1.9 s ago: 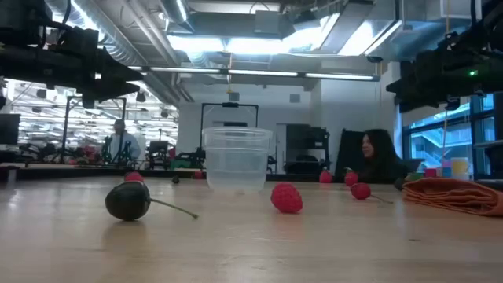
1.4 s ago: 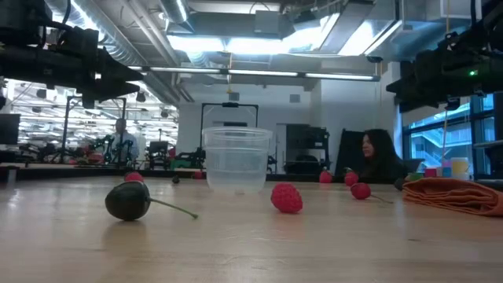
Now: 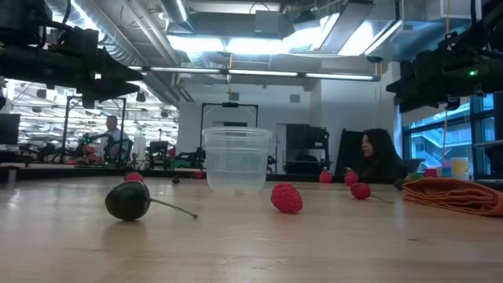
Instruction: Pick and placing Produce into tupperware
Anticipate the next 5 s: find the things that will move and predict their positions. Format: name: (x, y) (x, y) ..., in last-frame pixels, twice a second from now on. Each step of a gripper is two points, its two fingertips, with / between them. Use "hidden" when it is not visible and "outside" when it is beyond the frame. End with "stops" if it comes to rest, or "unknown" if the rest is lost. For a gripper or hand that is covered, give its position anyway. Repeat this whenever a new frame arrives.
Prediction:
robot's left gripper: (140, 90)/(144, 80) (140, 90)/(144, 80) (140, 90)/(144, 81) (140, 88)/(144, 78) (140, 89)/(144, 76) (141, 88)/(145, 73) (146, 83)/(146, 70) (172, 115)/(179, 106) (173, 135)/(181, 133) (161, 174)/(172, 174) (170, 182)/(182, 183)
robot's right gripper: (386, 89)/(396, 96) (386, 82)/(395, 92) (386, 78)/(395, 89) (386, 78)/(395, 89) (385, 76)/(391, 87) (382, 76)/(383, 89) stops

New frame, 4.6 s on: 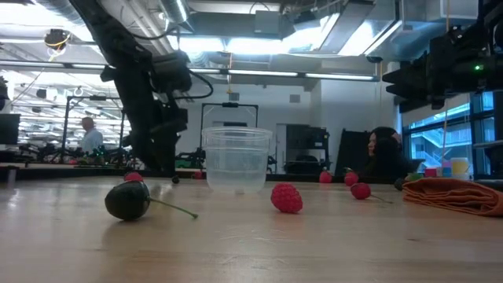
small dark blueberry: (175, 180) (175, 180) (175, 180) (175, 180) (175, 180) (173, 178) (223, 112) (239, 107) (237, 138) (242, 164) (247, 183)
robot's left gripper: (161, 177)/(172, 177) (169, 184)/(182, 185) (168, 187)/(179, 188) (168, 188)/(176, 189) (164, 190)/(170, 191) (170, 185)/(173, 185) (227, 115)/(229, 112) (242, 105)/(243, 104) (235, 148)/(236, 147) (237, 146)/(239, 144) (228, 130)/(233, 125)

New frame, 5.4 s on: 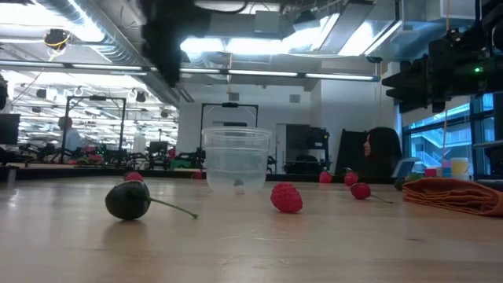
dark blackberry: hidden hidden hidden hidden hidden hidden hidden (157, 146) (229, 101) (239, 124) (237, 141)
robot's left gripper: (172, 88)/(176, 84) (132, 115)/(139, 118) (131, 152)/(142, 154) (130, 168)/(142, 169) (130, 172)/(142, 174) (124, 185)/(137, 188) (127, 186)/(134, 188) (159, 145)/(165, 143) (243, 88)/(247, 82) (240, 140)/(245, 137) (237, 149)/(241, 147)

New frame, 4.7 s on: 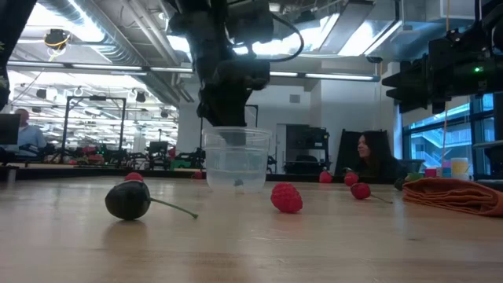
dark blackberry: (237, 141) (238, 141) (241, 156) (246, 180) stops
red raspberry: (134, 180) (134, 180) (134, 180) (134, 180) (134, 180) (134, 180) (134, 180) (134, 180) (134, 180) (134, 180) (196, 116)
robot's left gripper: (237, 149)/(241, 147) (238, 149)/(243, 146) (238, 149)/(245, 145) (207, 94)/(212, 86) (162, 80)/(157, 73) (157, 144)/(142, 142) (152, 165)/(136, 166) (148, 176)/(132, 178) (143, 192)/(128, 195) (140, 193)/(132, 194) (205, 124)/(203, 122)

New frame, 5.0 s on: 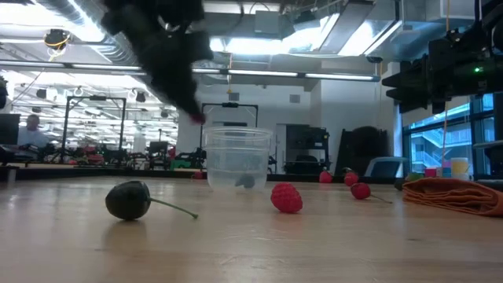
small dark blueberry: (239, 183) (239, 183) (233, 181) (226, 179) (229, 181) stops
dark blackberry: (248, 181) (248, 181) (232, 180) (209, 179) stops
red raspberry: (196, 116) (219, 129) (230, 145) (226, 162) (224, 171) (221, 179) stops
clear plastic tub: (237, 160) (237, 160) (231, 158) (222, 156) (225, 157) (227, 159) stops
robot's left gripper: (205, 124)/(203, 122) (243, 102)/(243, 99) (233, 161)/(232, 161) (231, 166)/(230, 165) (232, 165)/(230, 165) (240, 154)/(239, 152) (260, 88)/(262, 81) outside outside (198, 54)/(180, 26) (214, 97)/(216, 79)
robot's right gripper: (382, 84)/(386, 94) (382, 84)/(386, 94) (382, 84)/(386, 94) (382, 84)/(386, 94) (382, 84)/(386, 94) (382, 84)/(386, 94) (382, 84)/(386, 94) (382, 85)/(386, 94) (381, 86)/(386, 95) (380, 89)/(384, 97) (379, 96)/(383, 104)

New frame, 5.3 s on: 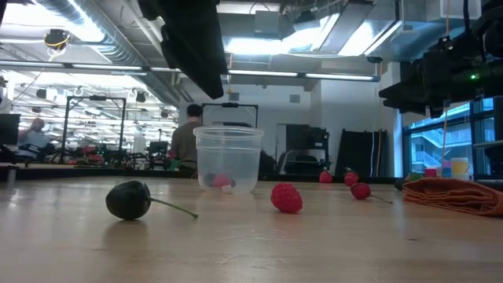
dark cherry with green stem: (128, 200) (128, 200) (128, 200) (128, 200) (128, 200) (130, 200) (126, 187) (137, 140) (216, 81) (227, 114) (226, 130)
robot's left gripper: (219, 95)/(220, 74) (209, 95)/(207, 57) (154, 116)/(128, 93) (138, 182)/(120, 185) (143, 202)/(127, 213) (136, 215)/(123, 225) (126, 211)/(117, 217) (144, 143)/(139, 139) (221, 86)/(227, 80) (227, 129)/(233, 128) (226, 137)/(232, 136)
robot's right gripper: (379, 96)/(383, 104) (379, 96)/(383, 104) (385, 107)/(385, 116) stops

